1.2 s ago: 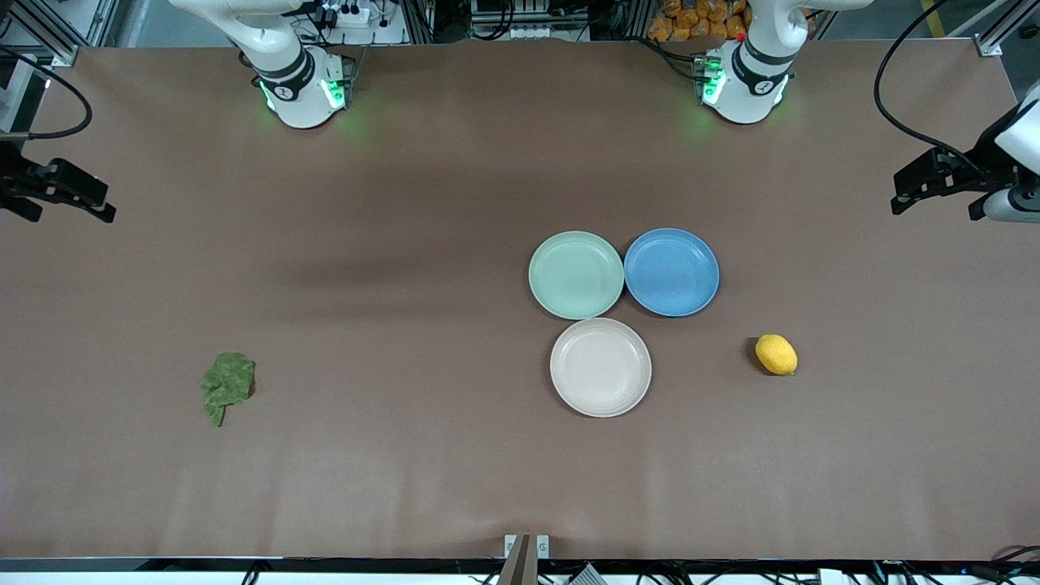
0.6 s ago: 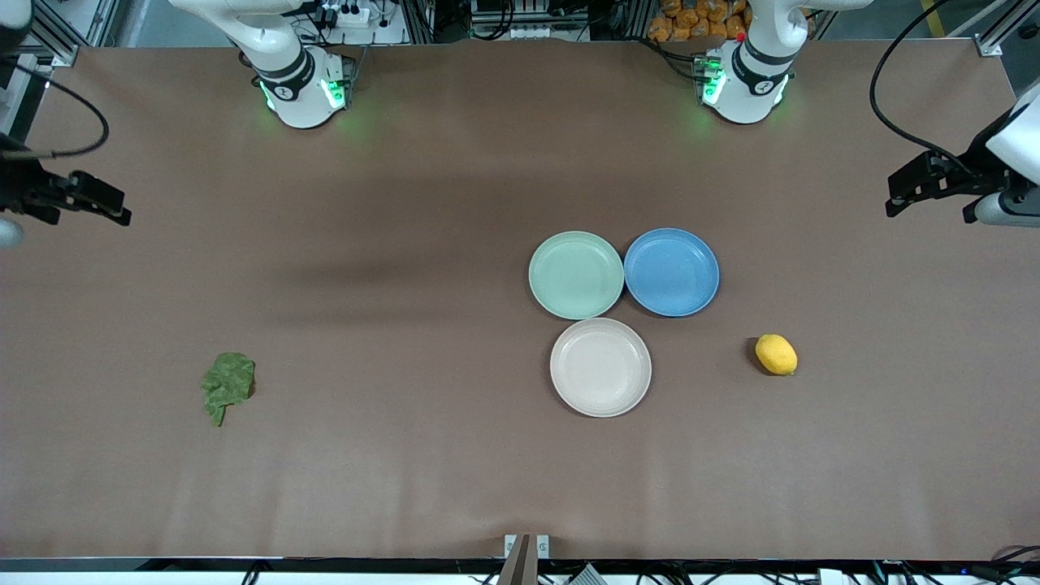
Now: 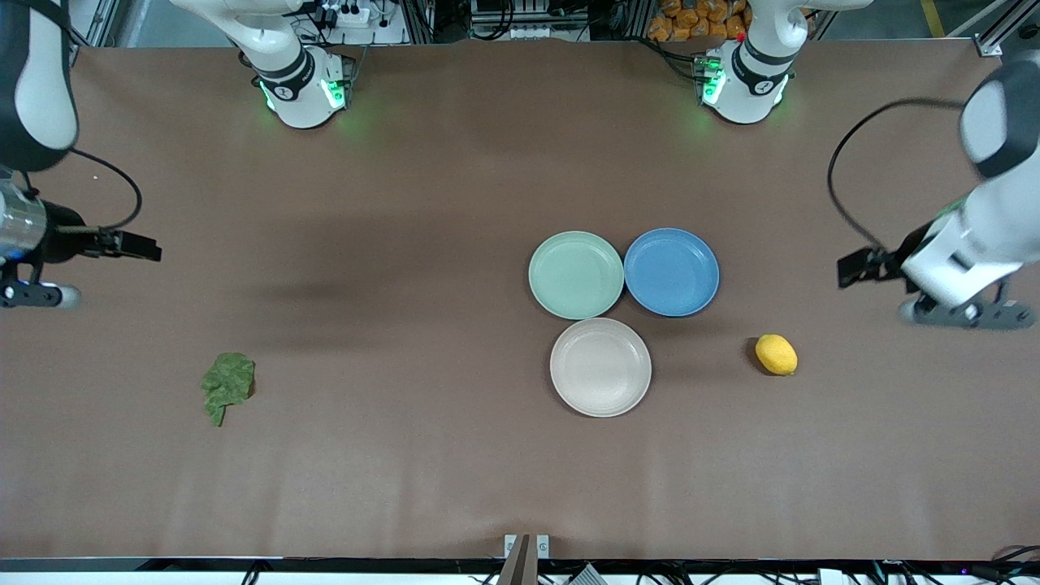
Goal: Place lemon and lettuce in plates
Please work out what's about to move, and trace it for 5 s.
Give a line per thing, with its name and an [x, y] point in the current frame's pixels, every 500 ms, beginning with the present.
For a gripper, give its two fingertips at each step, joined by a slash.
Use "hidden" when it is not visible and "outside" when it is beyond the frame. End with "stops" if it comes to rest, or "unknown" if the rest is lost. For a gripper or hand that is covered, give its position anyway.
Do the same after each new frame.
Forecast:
green lettuce leaf: [228, 385] [228, 385] [228, 385] [228, 385] [228, 386] [224, 391] [221, 398] [225, 401] [318, 381] [426, 358] [508, 301]
yellow lemon: [777, 354] [777, 354] [777, 354] [777, 354] [777, 354] [774, 354] [775, 368] [783, 387] [765, 390] [742, 390] [715, 387]
robot's left gripper: [843, 283]/[905, 286] [801, 347]/[853, 339] [782, 367]/[827, 355] [766, 364]/[807, 349] [761, 367]/[799, 349] [759, 365]/[790, 349] [761, 378]/[784, 360] [772, 403]/[794, 382] [770, 408]/[791, 387] [732, 408]/[753, 387] [728, 409]/[749, 388]
robot's right gripper: [100, 250]/[156, 253] [153, 298]/[200, 303] [187, 335]/[229, 341] [203, 358]/[242, 364] [205, 367]/[244, 374] [213, 375]/[236, 378] [224, 381]/[225, 381] [222, 382]/[223, 382] [314, 378]/[315, 378] [440, 337]/[440, 337] [551, 263]/[551, 264]

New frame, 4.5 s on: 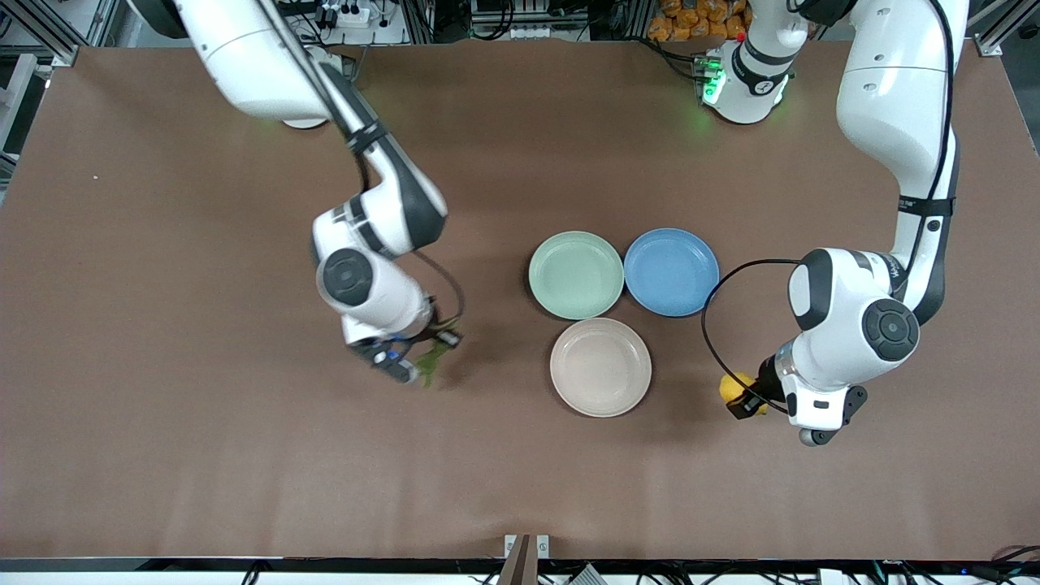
green lettuce leaf: [429, 357] [510, 300] [580, 251] [580, 263] stops
yellow lemon: [741, 390] [714, 387] [683, 381] [639, 372] [605, 366] stops
robot's left gripper: [732, 408]/[753, 387] [727, 409]/[748, 388] [670, 396]/[694, 378] [598, 375]/[623, 361] [595, 380]/[632, 362] [694, 421]/[728, 395] [741, 398]/[773, 369] [777, 331]/[808, 301] [799, 298]/[830, 269] [840, 265]/[893, 254] [853, 215]/[919, 214]
robot's right gripper: [443, 335]/[443, 336] [553, 261]/[554, 262] [599, 228]/[600, 229] [585, 249]/[592, 254] [573, 237]/[606, 258] [514, 198]/[559, 222] [377, 210]/[429, 232] [264, 248]/[318, 262] [168, 262]/[220, 267] [114, 244]/[172, 247] [94, 236]/[153, 242]

